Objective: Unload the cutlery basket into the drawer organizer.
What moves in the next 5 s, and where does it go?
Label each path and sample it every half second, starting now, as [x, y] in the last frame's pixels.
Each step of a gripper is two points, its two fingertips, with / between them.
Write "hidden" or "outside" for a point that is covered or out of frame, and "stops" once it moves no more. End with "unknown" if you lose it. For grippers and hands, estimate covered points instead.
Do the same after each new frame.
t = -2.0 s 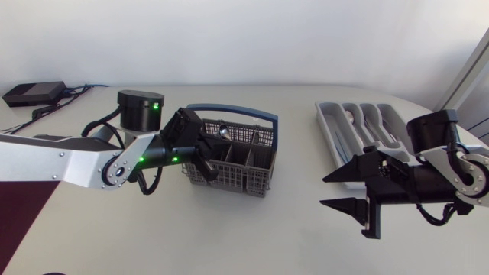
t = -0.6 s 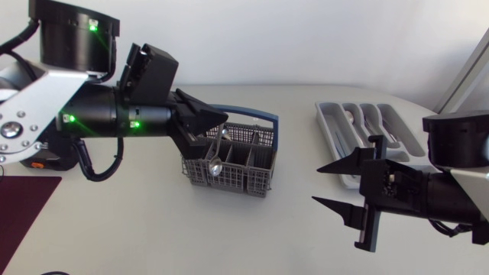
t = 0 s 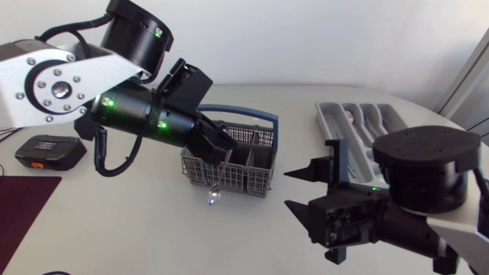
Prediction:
small metal spoon: [220, 180] [224, 190] [227, 199] [230, 204] [231, 206] [232, 207] [232, 211] [232, 214] [237, 209] [252, 191] [283, 176]
robot's left gripper: [237, 145]/[237, 145] [243, 159]/[243, 159] [249, 164]/[249, 164] [251, 173]/[251, 173] [256, 176]/[256, 176] [255, 183]/[255, 183] [254, 186]/[254, 186] [258, 184]/[258, 184] [258, 173]/[265, 178] [234, 95]/[256, 104] [197, 63]/[228, 72]
robot's right gripper: [286, 204]/[285, 174] [257, 203]/[251, 178] [238, 205]/[228, 188] [234, 210]/[226, 200] [230, 209]/[228, 207] [233, 213]/[226, 206] [237, 213]/[226, 203] [233, 210]/[230, 206] [231, 207]/[231, 206] [247, 186]/[247, 186] [277, 172]/[277, 172]

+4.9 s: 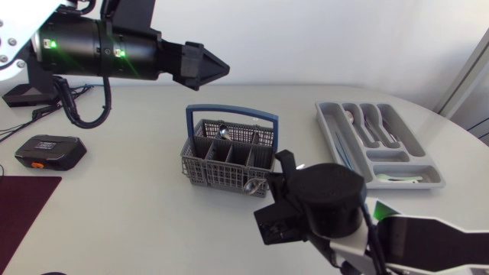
small metal spoon: [272, 180] [327, 160] [375, 159] [390, 168] [399, 177] stops
gray cutlery basket with blue handle: [230, 156] [230, 156] [230, 156] [230, 156] [230, 156] [230, 156] [230, 156] [230, 156] [228, 157] [233, 162] [234, 165]
shiny metal teaspoon: [227, 142] [227, 142] [227, 142] [227, 142] [227, 142] [227, 142] [227, 142] [227, 142] [226, 142] [241, 150] [255, 160]
robot's left gripper: [202, 62]/[232, 70] [184, 72]/[215, 85] [167, 80]/[199, 96] [163, 89]/[195, 106] [159, 100]/[189, 117] [152, 116]/[181, 132] [165, 141]/[176, 148] [182, 165]/[183, 166] [187, 175]/[187, 175] [192, 159]/[192, 159] [206, 143]/[206, 143]
robot's right gripper: [268, 176]/[268, 176] [319, 154]/[319, 154] [367, 162]/[367, 162] [400, 170]/[400, 170] [399, 181]/[399, 175] [384, 160]/[386, 142] [311, 141]/[314, 134] [284, 126]/[285, 126] [268, 132]/[268, 132] [273, 165]/[273, 165] [262, 199]/[262, 199]

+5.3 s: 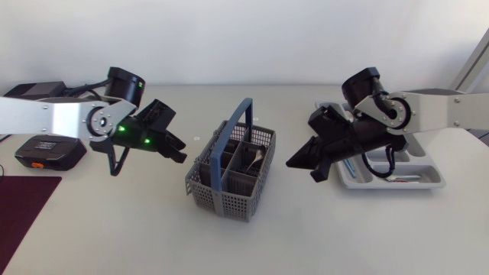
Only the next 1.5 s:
robot's left gripper: [186, 146]/[186, 146] [184, 165]/[184, 165] [188, 181]/[189, 182] [192, 189]/[192, 190]
robot's right gripper: [286, 167]/[286, 167] [276, 137]/[278, 135] [268, 135]/[271, 133] [270, 142]/[273, 139]

